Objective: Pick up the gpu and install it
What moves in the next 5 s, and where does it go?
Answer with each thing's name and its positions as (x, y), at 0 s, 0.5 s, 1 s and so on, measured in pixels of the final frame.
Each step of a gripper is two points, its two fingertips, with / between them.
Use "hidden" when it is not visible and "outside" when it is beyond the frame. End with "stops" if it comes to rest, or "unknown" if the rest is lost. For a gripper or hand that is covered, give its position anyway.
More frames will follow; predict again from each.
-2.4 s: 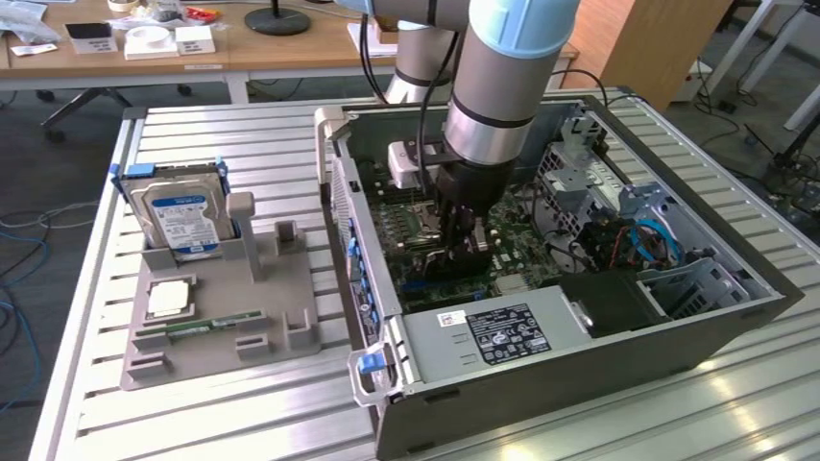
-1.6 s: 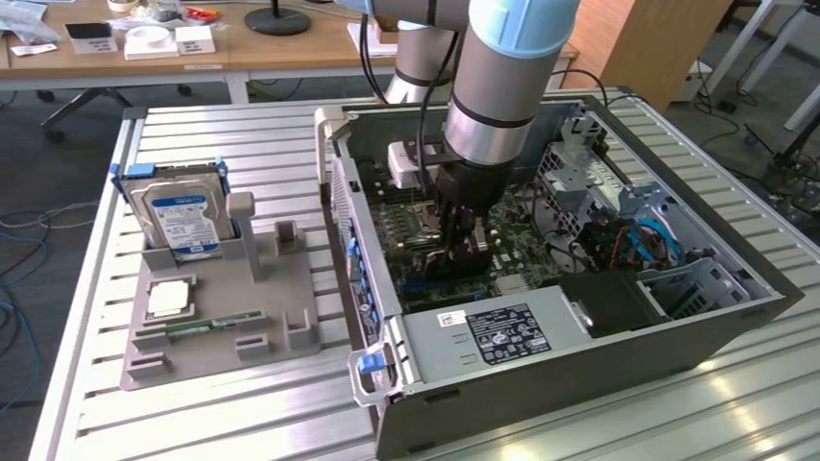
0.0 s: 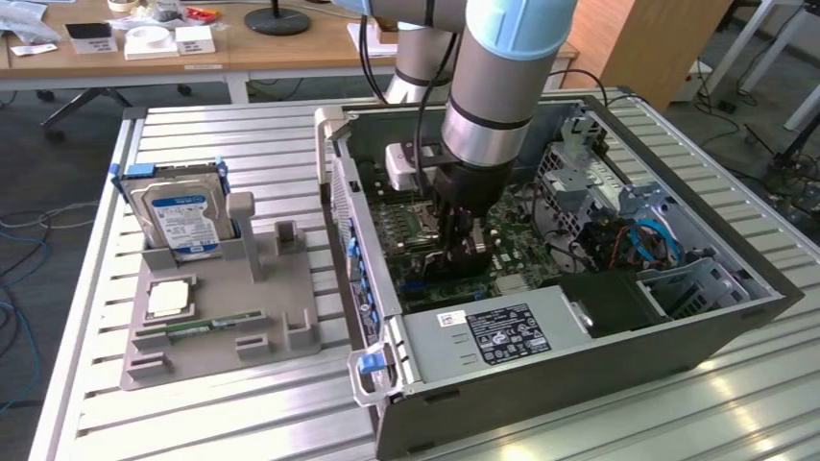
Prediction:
robot gripper: (448, 261)/(446, 255) (452, 269)/(441, 248) (454, 271)/(439, 244) (455, 270)/(438, 241) (456, 262)/(440, 232) (456, 255)/(441, 225) (457, 251)/(442, 221) (457, 250)/(442, 220) (457, 250)/(442, 220) (455, 246)/(443, 223) (452, 241)/(445, 227)

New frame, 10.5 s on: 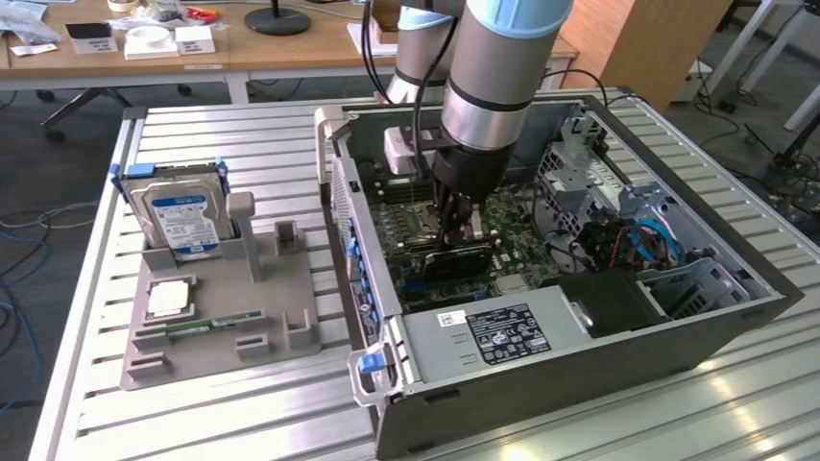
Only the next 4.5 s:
robot gripper: (442, 248)/(439, 243) (442, 249)/(439, 244) (442, 249)/(439, 244) (442, 250)/(439, 244) (442, 249)/(439, 244) (441, 248)/(439, 243) (441, 248)/(438, 242) (442, 244)/(439, 239) (443, 237)/(441, 232) (445, 229)/(443, 224)

